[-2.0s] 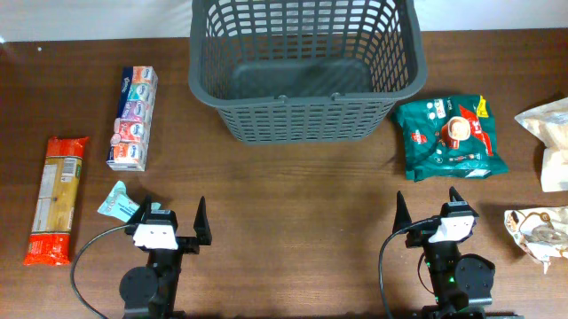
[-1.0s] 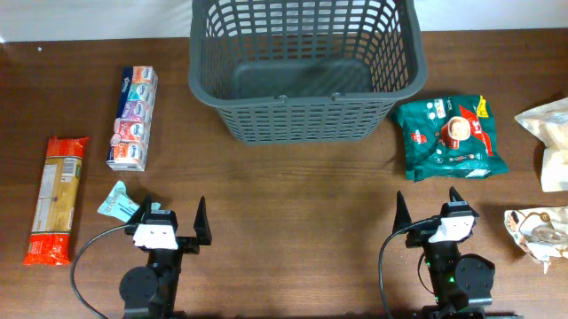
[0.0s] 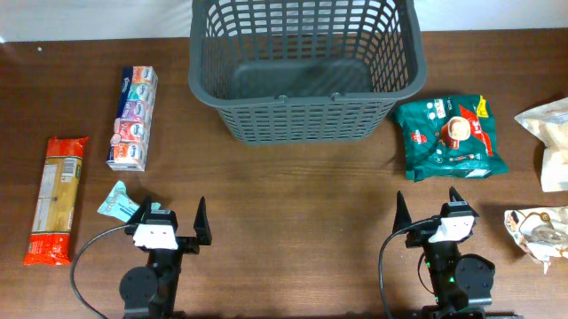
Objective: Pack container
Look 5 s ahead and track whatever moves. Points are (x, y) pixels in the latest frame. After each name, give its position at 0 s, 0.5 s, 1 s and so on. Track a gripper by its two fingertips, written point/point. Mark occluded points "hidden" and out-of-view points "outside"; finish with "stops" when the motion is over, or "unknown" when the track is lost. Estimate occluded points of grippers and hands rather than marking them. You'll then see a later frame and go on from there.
robot's right gripper: (401, 193)/(448, 188) (449, 178)/(503, 192) (511, 112)/outside (505, 100)/outside (554, 84)/outside (512, 107)/(562, 116) (503, 130)/(550, 141) (459, 114)/(504, 105) (448, 126)/(489, 114) (451, 132)/(492, 121) (449, 130)/(490, 120)

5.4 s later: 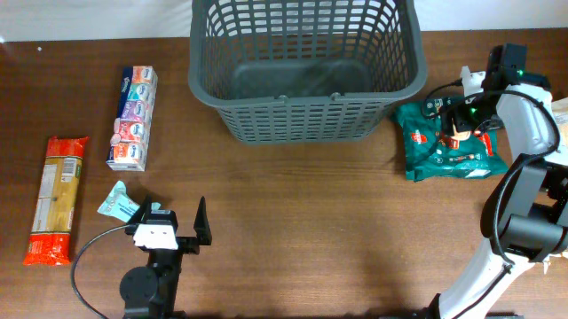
green coffee bag: (450, 139) (450, 140) (449, 140) (449, 141) (449, 139) (450, 138) (450, 135) (458, 117) (486, 75) (496, 21) (444, 3)
robot's right gripper: (443, 128)/(483, 121) (439, 126)/(479, 120) (437, 131)/(476, 126) (438, 135)/(476, 132) (437, 135)/(475, 132) (455, 130)/(458, 130) (455, 128)/(458, 128) (463, 106)/(467, 106) (488, 58)/(492, 58) outside outside

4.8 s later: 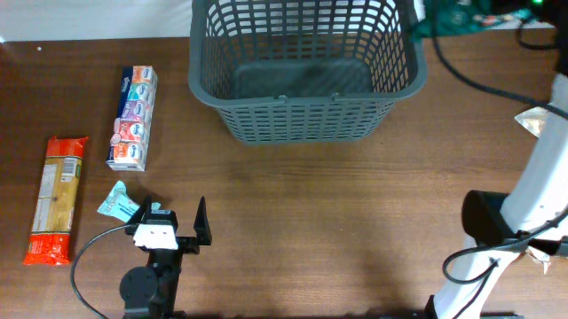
green coffee bag: (470, 2) (405, 5) (364, 25) (335, 47) (331, 59) (326, 71) (325, 76) stops
robot's right gripper: outside outside outside (343, 38)/(346, 36) (336, 62)/(346, 57) (323, 62)/(355, 46) outside outside outside outside outside

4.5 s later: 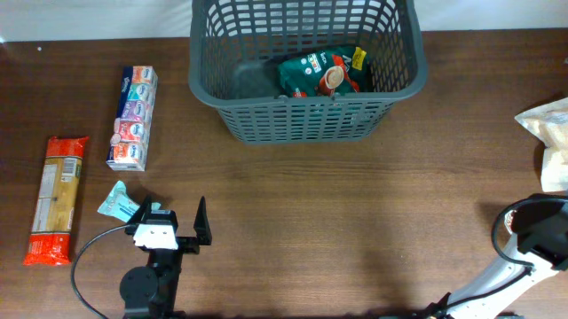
robot's right gripper: outside outside (564, 134)/outside (559, 133)/outside (527, 154)/outside (542, 141)/outside (539, 140)/outside (535, 143)/outside (534, 144)/outside (558, 147)/(558, 147) (563, 127)/(563, 127)

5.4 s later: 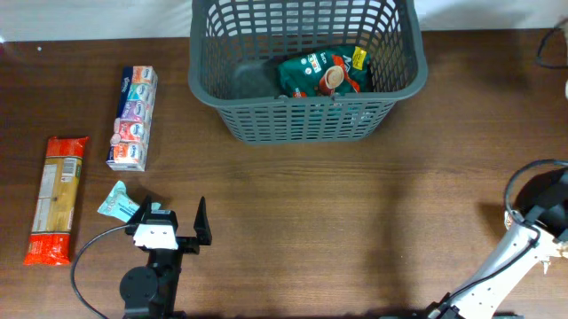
plain beige pouch: hidden (532, 27) (447, 10) (373, 32) (337, 51) (333, 74) (329, 85) (325, 89) stops
robot's right gripper: outside outside outside (354, 17)/(354, 17) (340, 50)/(340, 50) (336, 67)/(341, 65) (326, 61)/(359, 42) outside (547, 30)/outside outside outside

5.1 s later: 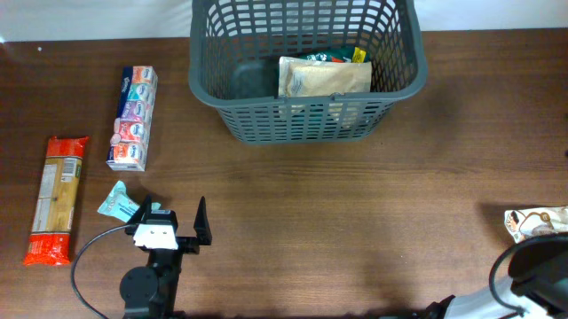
white and brown printed pouch: (544, 234) (544, 234) (544, 234) (544, 234) (544, 234) (544, 234) (541, 232) (540, 229) (541, 159) (541, 46) (463, 0)
robot's right gripper: outside outside outside (566, 229)/outside (553, 230)/outside (538, 224)/(552, 267) (535, 233)/(544, 259) (540, 243)/(540, 243) outside (561, 36)/(561, 36) outside

